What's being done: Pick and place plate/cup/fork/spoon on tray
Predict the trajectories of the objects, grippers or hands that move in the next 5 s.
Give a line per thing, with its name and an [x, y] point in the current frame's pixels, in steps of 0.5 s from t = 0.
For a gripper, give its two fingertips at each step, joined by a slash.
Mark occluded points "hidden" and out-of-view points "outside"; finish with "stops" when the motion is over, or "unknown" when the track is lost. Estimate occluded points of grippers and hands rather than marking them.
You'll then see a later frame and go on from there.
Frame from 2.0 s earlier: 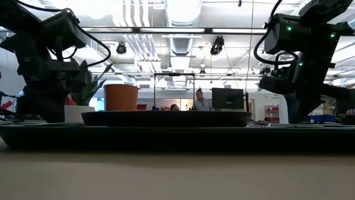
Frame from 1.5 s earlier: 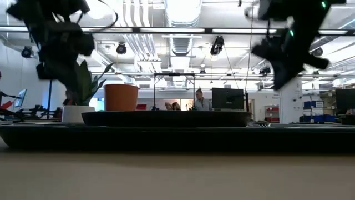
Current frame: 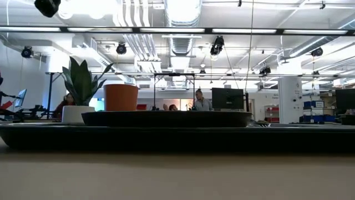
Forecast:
robot's left gripper: outside outside [64, 6]/[64, 6] outside [59, 6]/[59, 6] [63, 4]/[63, 4] [69, 17]/[69, 17] [78, 30]/[78, 30] [79, 30]/[79, 30] stops
robot's right gripper: outside outside outside [296, 4]/[296, 4] [287, 21]/[287, 21] [279, 43]/[279, 43] [279, 42]/[279, 42] [278, 46]/[278, 46] [277, 68]/[277, 68] [279, 77]/[279, 77] [279, 77]/[279, 77]

